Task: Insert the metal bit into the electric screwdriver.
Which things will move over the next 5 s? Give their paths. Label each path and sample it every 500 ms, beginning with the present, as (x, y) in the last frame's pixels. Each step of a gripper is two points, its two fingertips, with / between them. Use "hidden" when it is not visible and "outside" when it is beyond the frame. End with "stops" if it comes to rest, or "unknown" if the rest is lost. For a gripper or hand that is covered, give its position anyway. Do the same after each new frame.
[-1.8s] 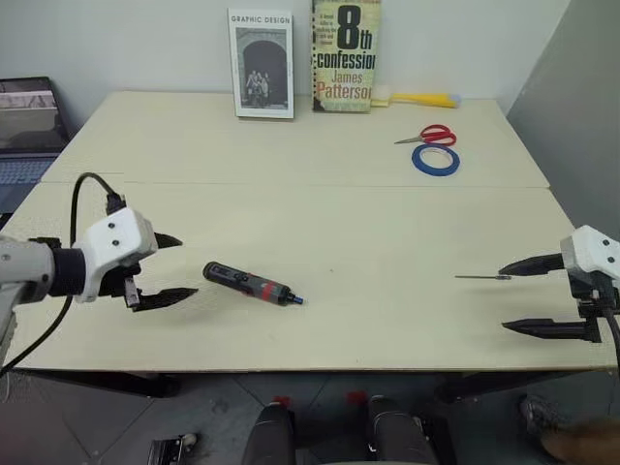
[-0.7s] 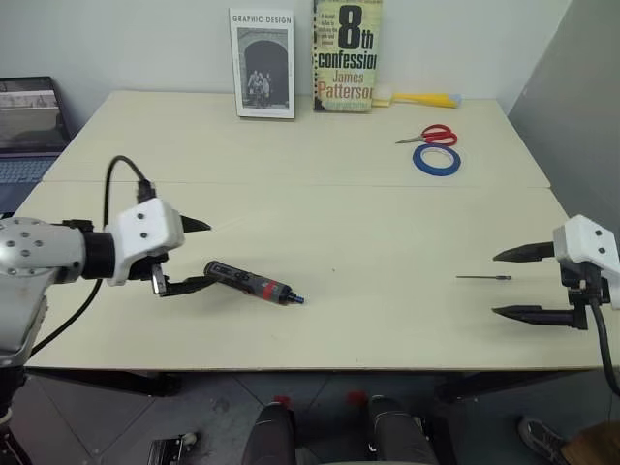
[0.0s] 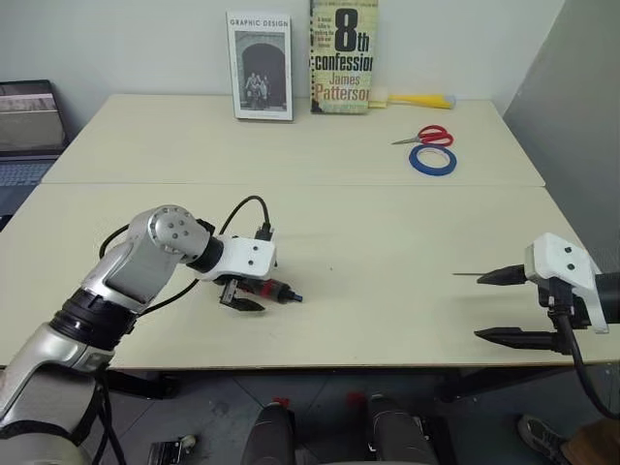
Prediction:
black and red electric screwdriver: (252, 283) (252, 283) (252, 283) (252, 283) (252, 283) (252, 283) (264, 276) (284, 265) (348, 208) (345, 208) (334, 212)
left gripper: (274, 264)/(265, 309) (280, 267)/(272, 306) (281, 268)/(273, 305) (280, 270)/(272, 307) (283, 272)/(273, 309) (289, 275)/(276, 311) (296, 271)/(289, 295) (310, 258)/(310, 274) (362, 179)/(376, 195) (351, 177)/(369, 189) (335, 184)/(354, 195)
right gripper: (476, 281)/(474, 332) (456, 277)/(456, 331) (446, 270)/(448, 329) (443, 268)/(446, 327) (441, 270)/(444, 328) (439, 272)/(442, 330) (439, 271)/(442, 330) (439, 270)/(442, 328) (440, 257)/(439, 314) (442, 213)/(430, 267) (442, 204)/(428, 258)

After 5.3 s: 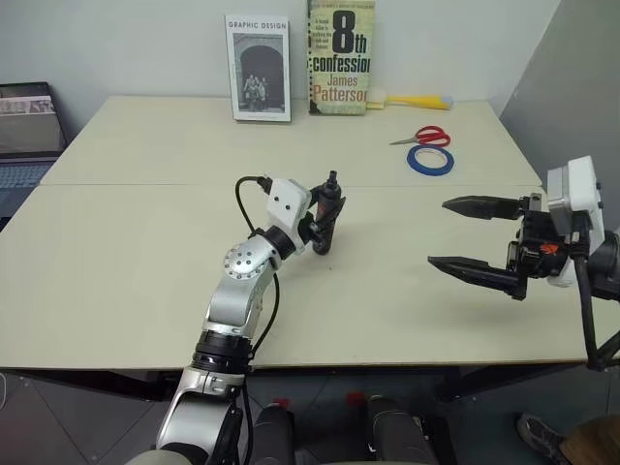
black and red electric screwdriver: (327, 214) (332, 216) (331, 218) (328, 219) (328, 218) (327, 218) (327, 217) (338, 210) (346, 212) (344, 224) (333, 216)
thin metal bit: hidden (481, 275) (481, 275) (481, 275) (481, 275) (481, 274) (472, 267) (450, 248) (424, 203) (396, 140) (380, 108)
left gripper: (326, 187)/(346, 198) (332, 189)/(353, 201) (332, 192)/(353, 203) (329, 193)/(349, 203) (329, 192)/(349, 202) (329, 192)/(349, 202) (328, 191)/(347, 201) (339, 181)/(359, 193) (345, 183)/(366, 194) (343, 196)/(363, 205) (330, 189)/(351, 197)
right gripper: (442, 204)/(427, 259) (480, 232)/(478, 280) (476, 246)/(486, 284) (475, 251)/(483, 286) (474, 255)/(480, 285) (477, 265)/(479, 276) (473, 265)/(474, 269) (451, 247)/(451, 251) (425, 207)/(423, 211) (395, 150)/(392, 155) (377, 118)/(373, 122)

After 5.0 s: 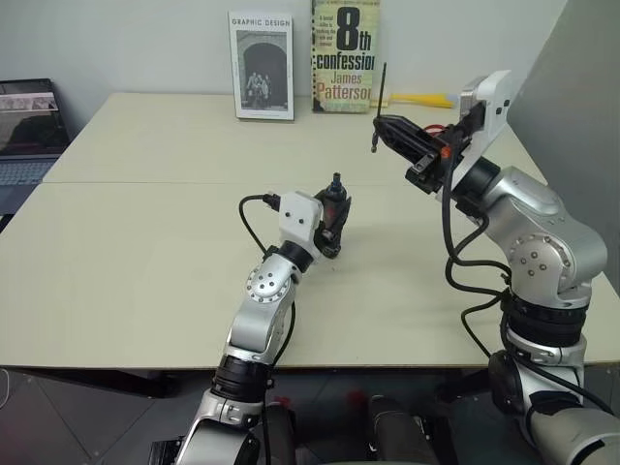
thin metal bit: (380, 108) (358, 100) (350, 107) (344, 116) (340, 130) (343, 131) (345, 140) (344, 141) (343, 141) (345, 143) (347, 146)
right gripper: (377, 118)/(373, 122) (356, 109)/(354, 113) (349, 116)/(345, 121) (343, 125)/(339, 129) (340, 139)/(336, 143) (342, 140)/(339, 145) (344, 147)/(341, 152) stops

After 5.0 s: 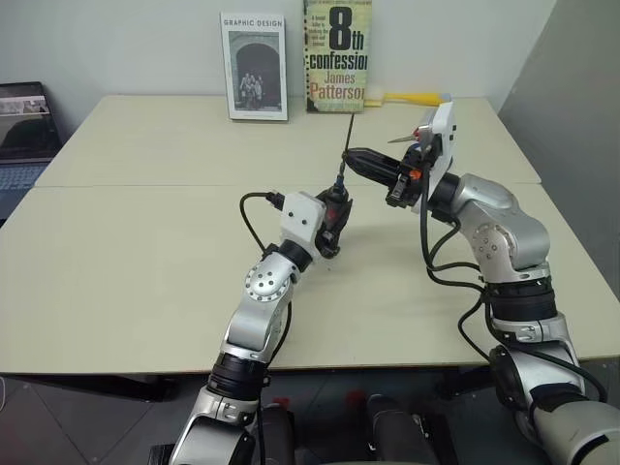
right gripper: (346, 151)/(342, 156) (343, 149)/(339, 155) (343, 148)/(339, 154) (346, 142)/(334, 161) (345, 140)/(333, 160) (341, 141)/(332, 155) (338, 144)/(332, 151) (337, 140)/(332, 146) (339, 142)/(335, 148) stops

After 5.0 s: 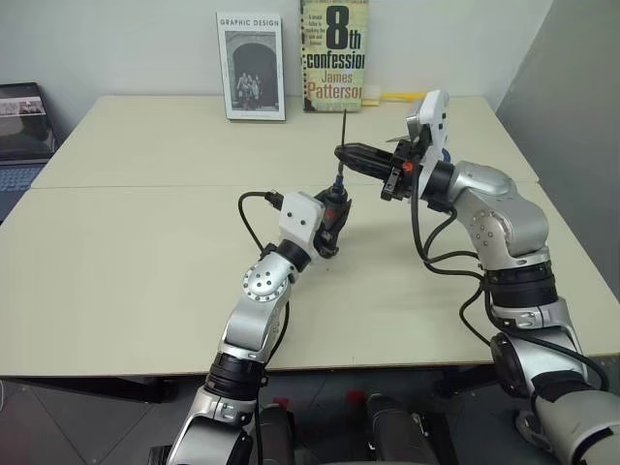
right gripper: (338, 146)/(334, 152) (339, 148)/(335, 154) (338, 149)/(334, 156) (338, 148)/(334, 155) (341, 152)/(337, 158) (338, 160)/(332, 171) (335, 166)/(327, 183) (335, 158)/(327, 175) (334, 151)/(327, 167) (332, 146)/(325, 161) (333, 146)/(329, 156)

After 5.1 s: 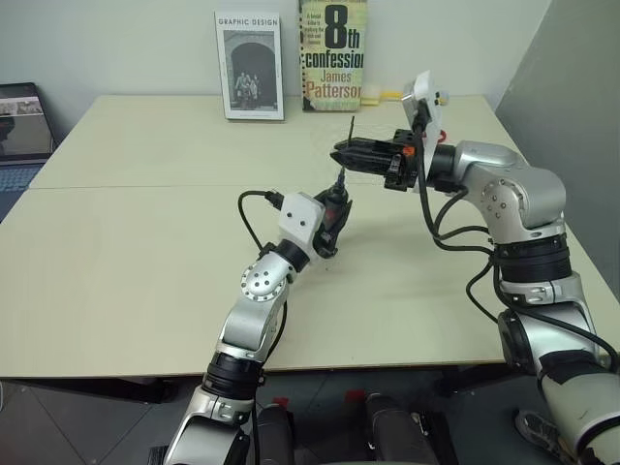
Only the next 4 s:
black and red electric screwdriver: (333, 217) (334, 217) (333, 217) (317, 216) (298, 215) (289, 222) (292, 224) (296, 227) (299, 228)
thin metal bit: (347, 149) (348, 150) (348, 149) (346, 163) (345, 180) (352, 214) (352, 223) (353, 232) (362, 237)
left gripper: (332, 190)/(353, 201) (333, 190)/(353, 200) (332, 190)/(353, 200) (319, 193)/(336, 206) (303, 196)/(317, 214) (300, 210)/(308, 232) (279, 209)/(291, 238) (257, 208)/(275, 243) (209, 206)/(233, 244)
right gripper: (333, 146)/(329, 155) (337, 145)/(332, 155) (338, 143)/(329, 159) (364, 169)/(356, 190) (394, 197)/(387, 226) (420, 226)/(414, 261) (433, 228)/(425, 264) (445, 230)/(436, 267) (466, 228)/(453, 271)

